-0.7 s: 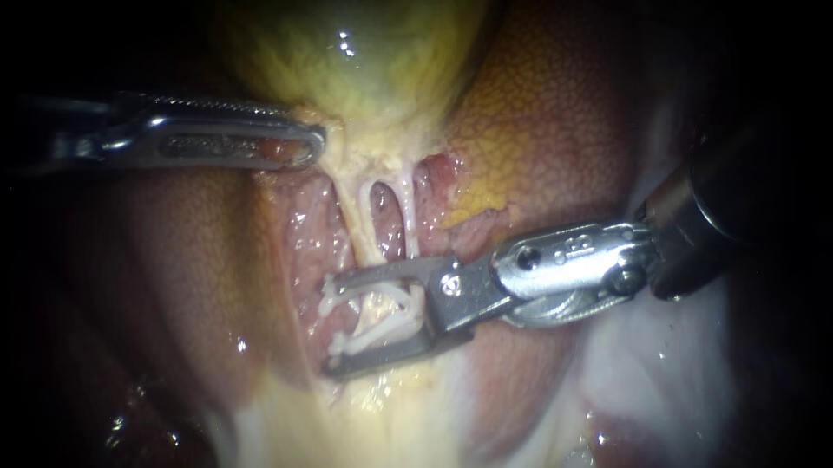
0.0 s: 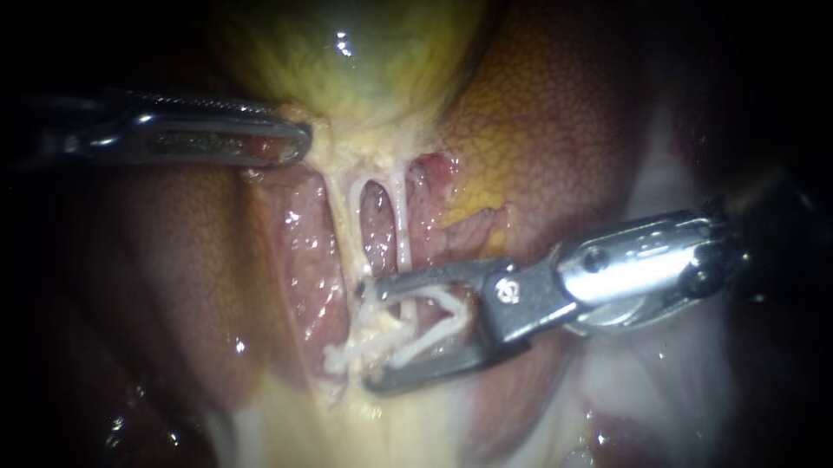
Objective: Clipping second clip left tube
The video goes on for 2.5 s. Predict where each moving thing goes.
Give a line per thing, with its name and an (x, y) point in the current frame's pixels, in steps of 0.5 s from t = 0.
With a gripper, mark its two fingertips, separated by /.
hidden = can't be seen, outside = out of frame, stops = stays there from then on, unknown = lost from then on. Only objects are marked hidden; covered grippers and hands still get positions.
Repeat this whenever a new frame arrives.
white surgical clip: (420, 322) (450, 292) (428, 288) (400, 295) (377, 311) (368, 324)
right gripper: (361, 290)/(368, 386) (401, 256)/(402, 348) (383, 256)/(381, 340) (351, 269)/(357, 351) (321, 289)/(340, 373) (308, 303)/(335, 389)

